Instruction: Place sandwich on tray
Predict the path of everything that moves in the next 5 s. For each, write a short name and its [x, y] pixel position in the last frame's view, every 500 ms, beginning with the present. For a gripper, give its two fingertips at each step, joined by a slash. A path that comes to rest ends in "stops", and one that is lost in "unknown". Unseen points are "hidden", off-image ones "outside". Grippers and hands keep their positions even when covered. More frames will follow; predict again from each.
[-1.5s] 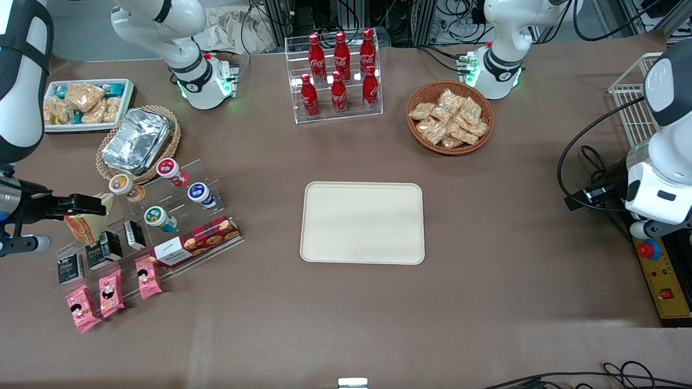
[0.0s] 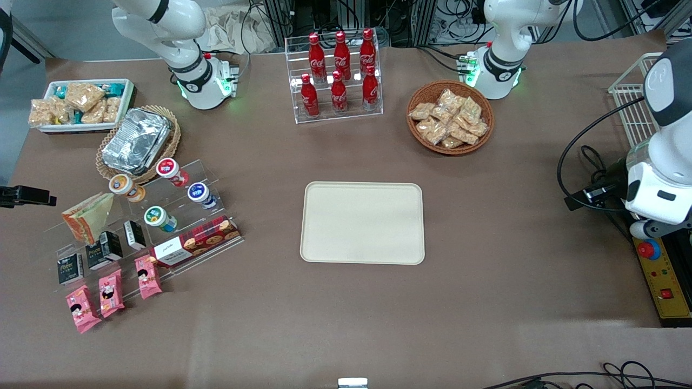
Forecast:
wrapped triangular sandwich: [89, 216] [89, 216] [89, 216] [89, 216] [88, 216] [78, 216] [94, 215] [165, 215] [273, 228] [307, 228] [341, 228]
left gripper: [56, 198]/[56, 204] [70, 201]/[71, 209] [84, 203]/[85, 213] [94, 206]/[96, 217] [94, 208]/[96, 218] [81, 206]/[83, 217] [96, 201]/[98, 211] [167, 196]/[167, 206] [273, 217]/[270, 227] [308, 220]/[306, 229] [343, 223]/[341, 232]

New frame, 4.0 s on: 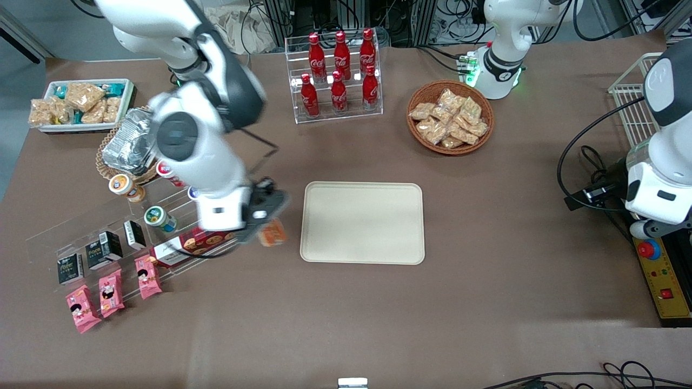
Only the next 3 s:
wrapped triangular sandwich: [270, 228] [304, 228] [338, 228] [347, 234] stops
left gripper: [270, 217]/[267, 227] [305, 220]/[303, 229] [340, 223]/[338, 232] [349, 230]/[348, 239] [348, 235]/[347, 245] [338, 232]/[336, 243] [292, 215]/[289, 228]

